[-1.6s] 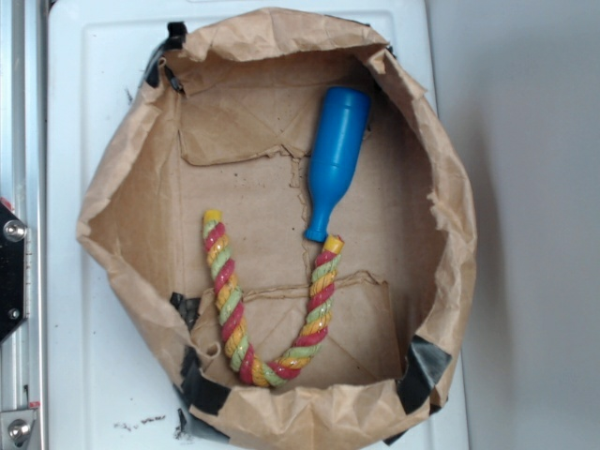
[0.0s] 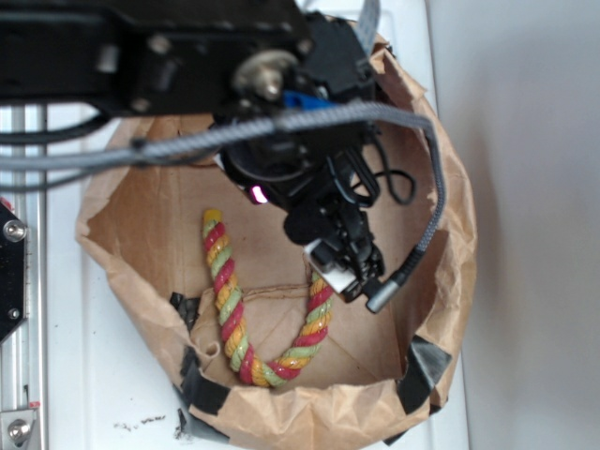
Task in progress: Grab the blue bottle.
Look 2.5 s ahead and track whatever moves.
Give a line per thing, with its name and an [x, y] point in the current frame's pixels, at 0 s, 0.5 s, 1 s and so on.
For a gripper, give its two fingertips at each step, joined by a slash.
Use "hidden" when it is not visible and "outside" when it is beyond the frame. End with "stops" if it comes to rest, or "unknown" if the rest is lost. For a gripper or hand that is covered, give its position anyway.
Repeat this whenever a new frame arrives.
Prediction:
blue plastic bottle: hidden [335, 159] [335, 159] [338, 160] [357, 164] [371, 167]
black robot gripper: [321, 262]/[234, 164] [317, 236]/[240, 143] [317, 236]/[240, 143] [367, 210]/[294, 123] [383, 203]/[313, 118] [396, 197]/[328, 114]

